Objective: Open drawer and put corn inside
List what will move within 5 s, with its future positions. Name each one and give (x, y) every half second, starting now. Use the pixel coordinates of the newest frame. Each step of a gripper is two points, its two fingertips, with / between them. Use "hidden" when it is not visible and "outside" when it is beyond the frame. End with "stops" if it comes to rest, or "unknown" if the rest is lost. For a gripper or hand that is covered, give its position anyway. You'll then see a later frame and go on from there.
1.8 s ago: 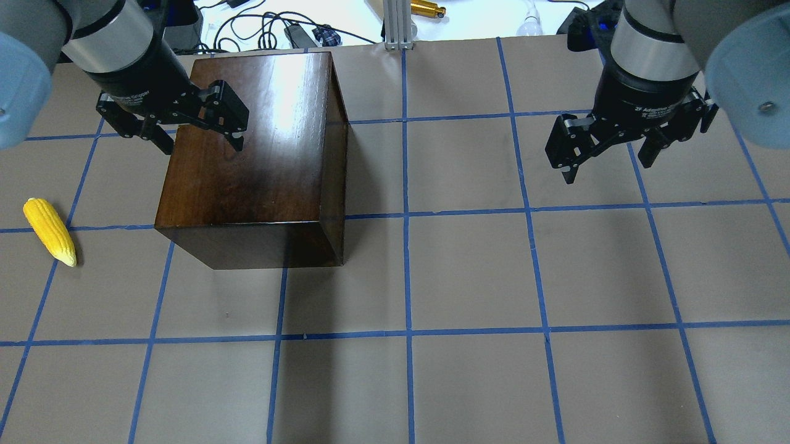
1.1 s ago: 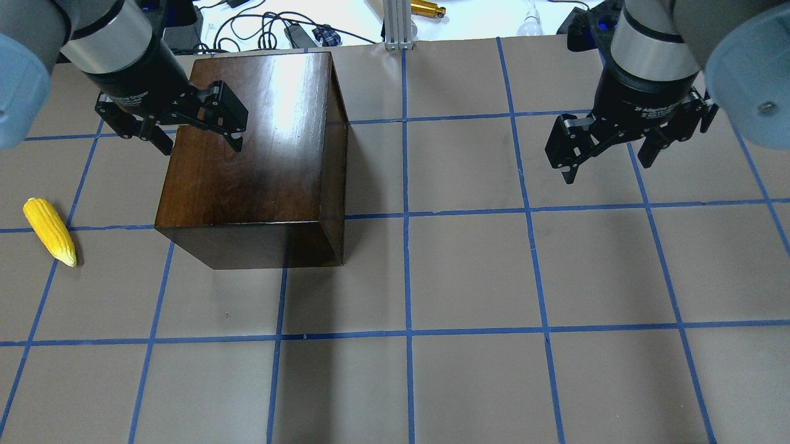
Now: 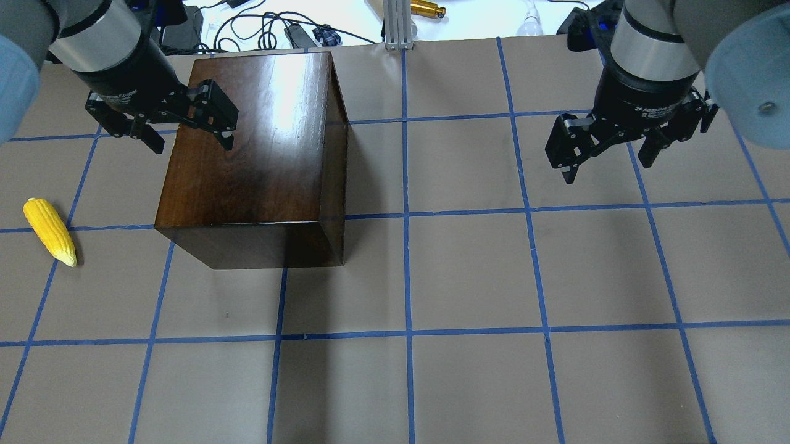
robot's left gripper: (164, 148)/(228, 144) (111, 142)/(172, 139) (24, 149)/(82, 147) (30, 163)/(80, 161) (71, 177)/(114, 174) (109, 169)/(144, 162) (135, 161)/(167, 153) (145, 162)/(176, 154) stops

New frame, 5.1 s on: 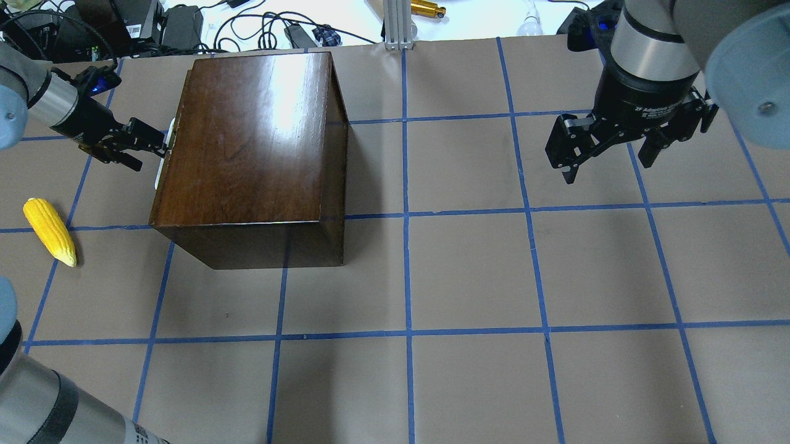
wooden drawer with pale interior: (233, 158) (225, 159) (217, 160) (207, 160) (200, 161) (195, 162) (190, 162) (185, 162) (179, 163) (175, 163) (170, 164)
robot's left gripper: (143, 167)/(173, 158) (135, 168)/(166, 160) (121, 173)/(152, 162) (115, 174)/(146, 164) (105, 177)/(136, 166) (102, 178)/(133, 167) (96, 179)/(127, 168) (90, 180)/(121, 169) (85, 183)/(116, 171) (77, 185)/(107, 173) (70, 183)/(101, 172)

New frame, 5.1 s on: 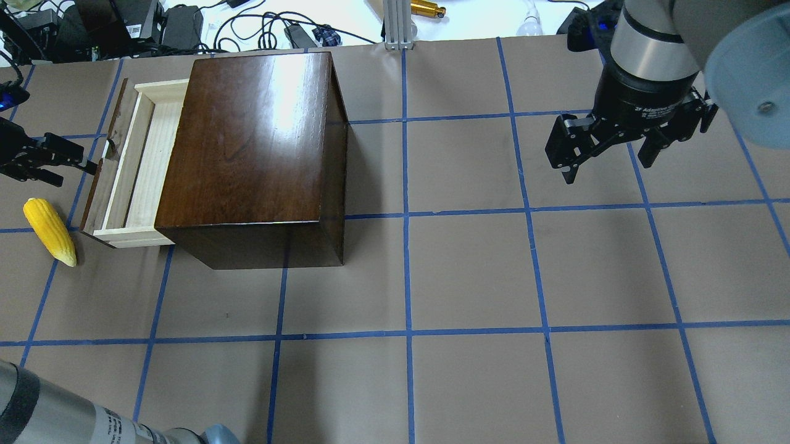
yellow corn cob: (49, 231) (49, 231) (49, 231) (48, 235) (46, 239) (46, 241) (48, 240) (49, 239) (47, 236) (40, 219) (30, 193)
robot's left gripper: (63, 182)/(95, 170) (19, 182)/(60, 176) (5, 198)/(49, 193) (18, 216)/(59, 209) (34, 226)/(73, 220) (39, 229)/(78, 223) (47, 228)/(75, 224) (53, 227)/(70, 224) (55, 226)/(69, 224) (60, 224)/(62, 223) (57, 196)/(59, 196)

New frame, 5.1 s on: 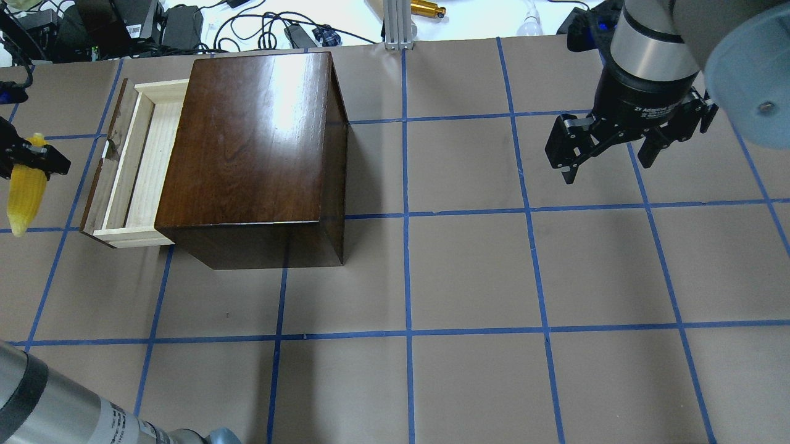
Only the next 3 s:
yellow corn cob: (27, 186) (54, 163) (81, 140) (133, 157) (155, 164) stops
robot's left gripper: (54, 182)/(56, 182) (74, 139)/(76, 139) (127, 132)/(130, 132) (127, 135)/(149, 133) (103, 125)/(152, 121) (112, 109)/(168, 105) (162, 133)/(224, 131)

